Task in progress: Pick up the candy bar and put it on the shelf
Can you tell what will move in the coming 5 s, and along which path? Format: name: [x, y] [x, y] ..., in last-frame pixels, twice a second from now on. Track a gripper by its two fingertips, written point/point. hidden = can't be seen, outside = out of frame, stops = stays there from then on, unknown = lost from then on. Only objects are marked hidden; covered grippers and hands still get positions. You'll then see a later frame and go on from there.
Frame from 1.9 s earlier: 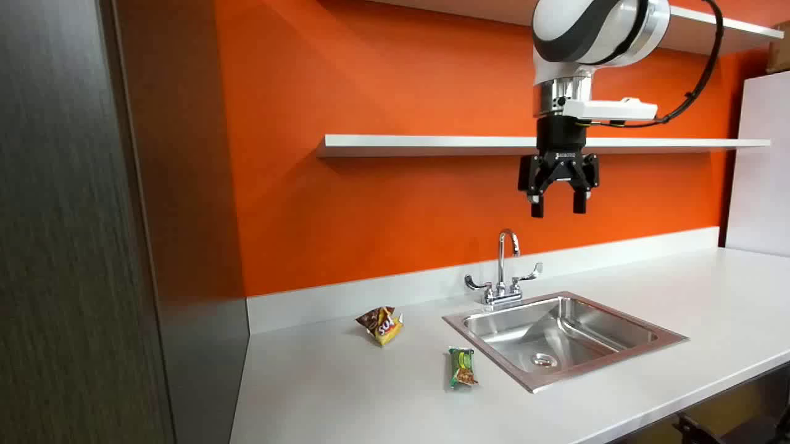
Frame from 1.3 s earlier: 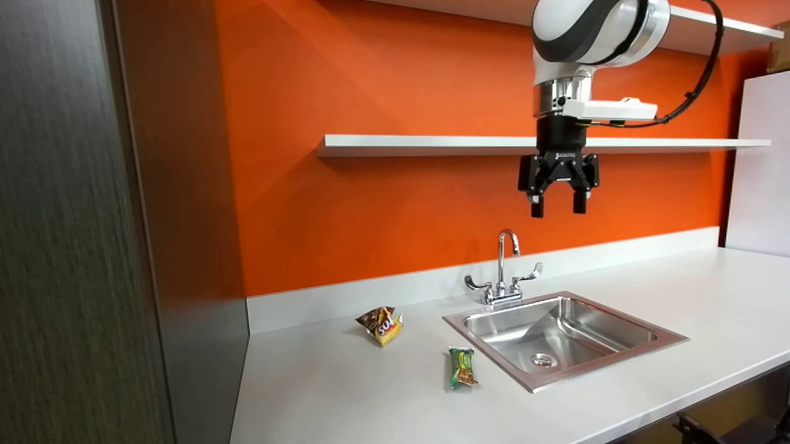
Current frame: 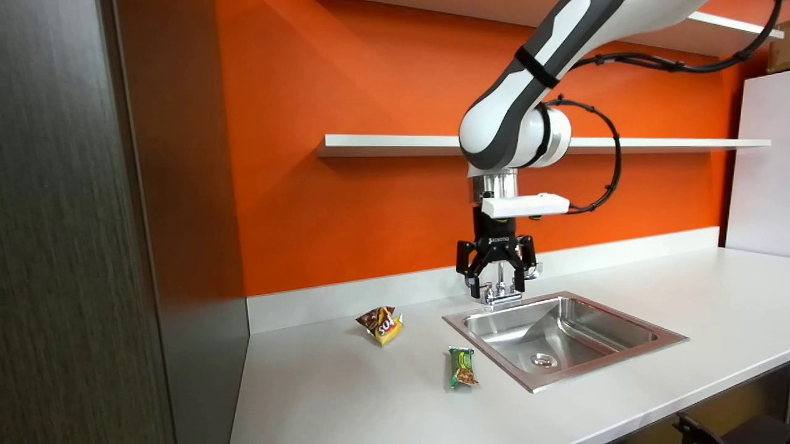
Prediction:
green candy bar: [463, 368] [463, 368] [463, 368] [463, 368] [463, 368] [463, 368] [463, 368] [464, 368] [468, 361] [474, 341] [479, 312]
gripper: [518, 290]/[478, 297] [497, 316]/[458, 322] [489, 334]/[450, 339] [486, 352]/[446, 355] [484, 359]/[443, 361] [484, 361]/[443, 362] [487, 362]/[446, 362] [477, 369]/[456, 369] [475, 369]/[456, 369] [474, 346]/[456, 348] [486, 314]/[469, 318]

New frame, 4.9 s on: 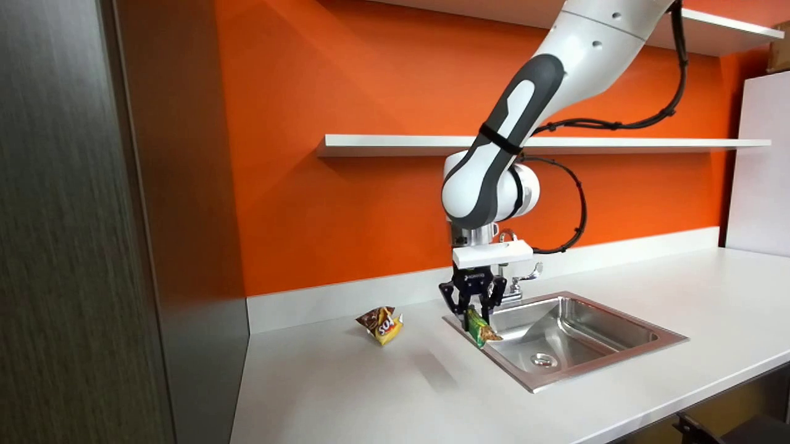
green candy bar: [479, 327] [477, 268] [464, 185] [451, 141] [435, 109] [419, 115] [409, 121] [405, 128] stops
gripper: [484, 325]/[467, 329] [482, 266]/[466, 270] [473, 186]/[457, 188] [464, 129]/[448, 131] [445, 109]/[430, 111] [428, 116]/[415, 119] [417, 123]/[404, 125] [413, 129]/[400, 131] [416, 131]/[396, 134] [420, 123]/[391, 128] [428, 105]/[398, 109]

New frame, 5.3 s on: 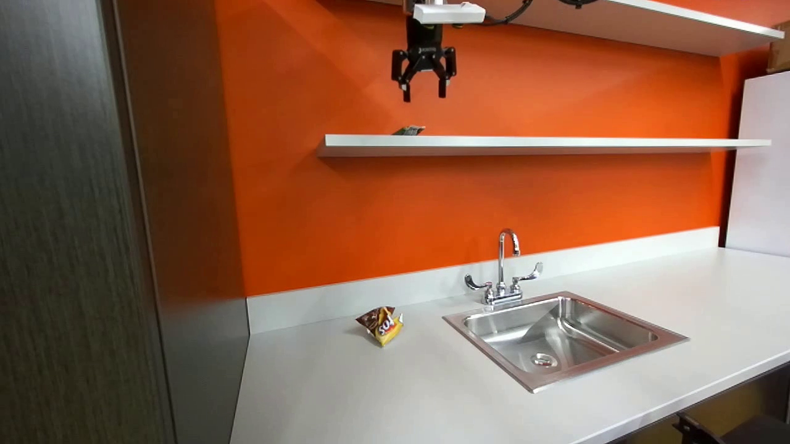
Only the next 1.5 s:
gripper: [441, 97]/[410, 102] [467, 115]/[435, 120] [494, 165]/[462, 171] [520, 216]/[488, 225]

